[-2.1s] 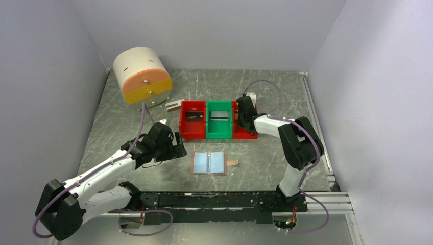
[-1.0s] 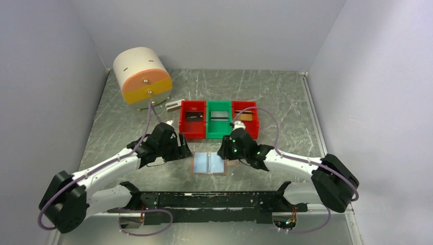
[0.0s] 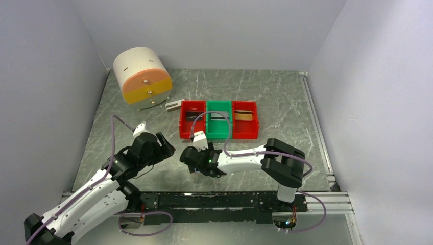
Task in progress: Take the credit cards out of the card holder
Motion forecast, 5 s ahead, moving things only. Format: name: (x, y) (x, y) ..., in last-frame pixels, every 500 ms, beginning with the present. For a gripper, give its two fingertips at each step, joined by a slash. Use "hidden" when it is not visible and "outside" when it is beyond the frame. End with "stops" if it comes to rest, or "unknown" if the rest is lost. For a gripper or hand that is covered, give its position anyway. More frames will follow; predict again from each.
robot's left gripper: (161, 155)/(174, 148) (161, 156)/(175, 150) (161, 157)/(175, 150) (158, 150)/(175, 142) (135, 128)/(154, 117) (126, 129)/(146, 117) (125, 129)/(145, 116) (126, 130)/(145, 118) stops
robot's right gripper: (193, 164)/(208, 159) (196, 162)/(205, 159) (199, 159)/(210, 156) (217, 135)/(233, 134) (256, 112)/(274, 117) (260, 112)/(280, 116) (259, 110)/(279, 114) (262, 111)/(282, 115) (264, 113)/(284, 118) stops

